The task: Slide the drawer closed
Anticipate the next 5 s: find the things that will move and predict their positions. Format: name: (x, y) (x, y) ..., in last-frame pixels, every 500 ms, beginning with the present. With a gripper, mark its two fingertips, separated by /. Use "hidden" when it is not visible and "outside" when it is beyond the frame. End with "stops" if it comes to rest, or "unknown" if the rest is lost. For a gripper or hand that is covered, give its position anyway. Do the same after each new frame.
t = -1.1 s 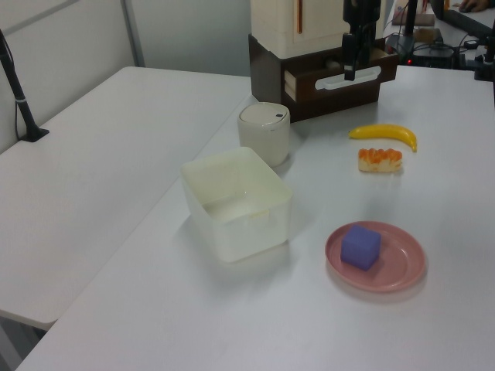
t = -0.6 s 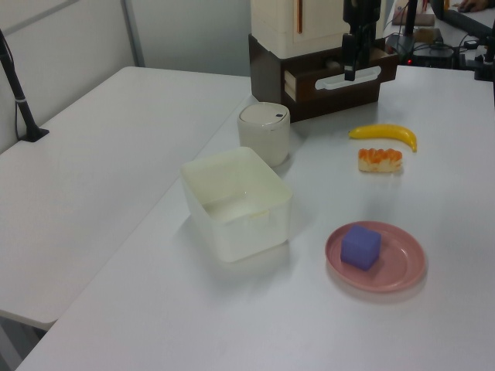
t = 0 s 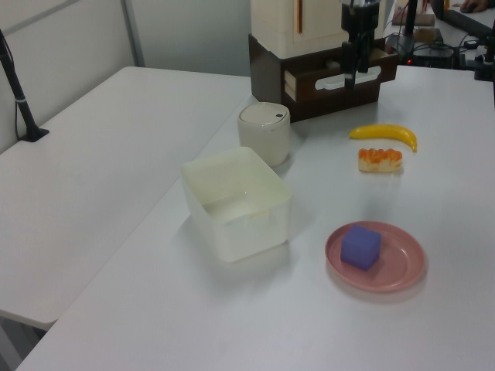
gripper: (362, 72)/(350, 87) (359, 109)/(350, 127) (363, 159)/(355, 180) (362, 206)/(354, 230) (367, 220)/(359, 246) (361, 203)/(351, 227) (354, 126)/(344, 146) (359, 72)/(347, 87) (358, 66)/(346, 82) (352, 78)/(352, 79) (354, 77)/(354, 77)

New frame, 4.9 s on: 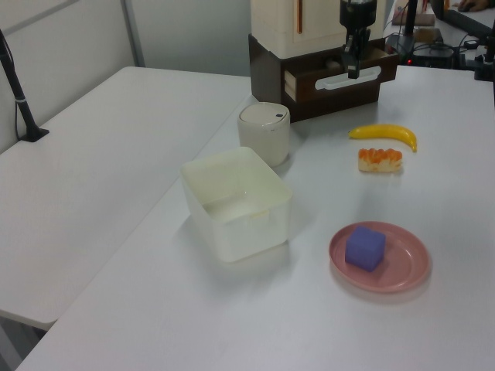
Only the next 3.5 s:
dark brown drawer with white handle: (337, 73) (337, 73) (337, 73) (334, 70) (329, 66) (325, 62) stops
gripper: (353, 77)/(353, 77) (353, 94)/(353, 94) (348, 102)/(347, 102) (345, 87)/(345, 87) (337, 83)/(337, 83) (332, 78)/(332, 78) (328, 79)/(328, 80) (319, 97)/(318, 97)

